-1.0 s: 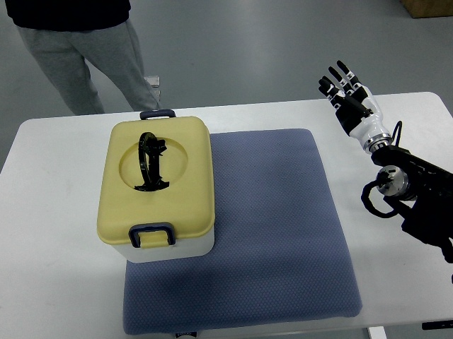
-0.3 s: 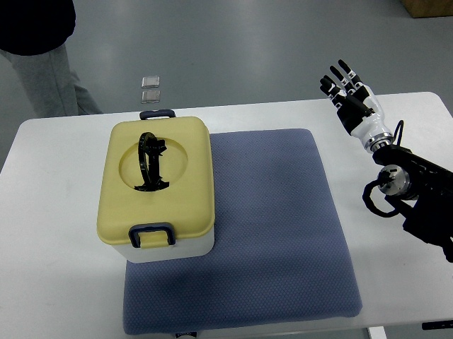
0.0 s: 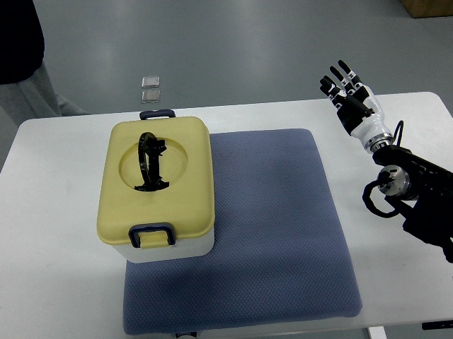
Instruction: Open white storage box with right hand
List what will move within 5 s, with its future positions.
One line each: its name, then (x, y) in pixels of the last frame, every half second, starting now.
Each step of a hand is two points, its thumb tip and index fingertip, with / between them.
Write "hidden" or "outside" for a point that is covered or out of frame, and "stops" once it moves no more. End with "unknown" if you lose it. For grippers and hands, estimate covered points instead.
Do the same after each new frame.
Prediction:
yellow box lid with black handle: (156, 179) (156, 179) (156, 179) (156, 179) (156, 179) (156, 179) (156, 179) (157, 179) (158, 180) (161, 168) (196, 129)
white and black robot hand: (322, 87)/(340, 61) (325, 85)/(343, 59) (319, 62)/(336, 34) (250, 97)/(225, 56) (190, 133)/(128, 88) (171, 160)/(105, 147) (165, 163)/(121, 161) (161, 172)/(131, 174) (162, 165)/(144, 171) (167, 144)/(148, 147) (208, 98)/(189, 95)

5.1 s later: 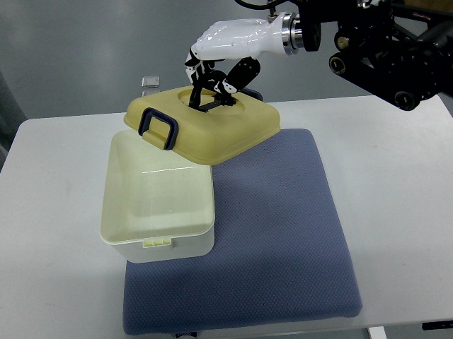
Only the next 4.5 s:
yellow box lid with black handle: (203, 121) (244, 125) (263, 144) (266, 156) (272, 164) (277, 171) (277, 181) (277, 185) stops
white and black robot hand: (217, 89)/(197, 84) (264, 99)/(246, 95) (284, 120)/(266, 117) (289, 137)/(272, 134) (292, 144)/(276, 142) (294, 153)/(278, 150) (290, 164)/(270, 156) (289, 168)/(248, 144) (286, 158)/(249, 118) (276, 108)/(272, 57)

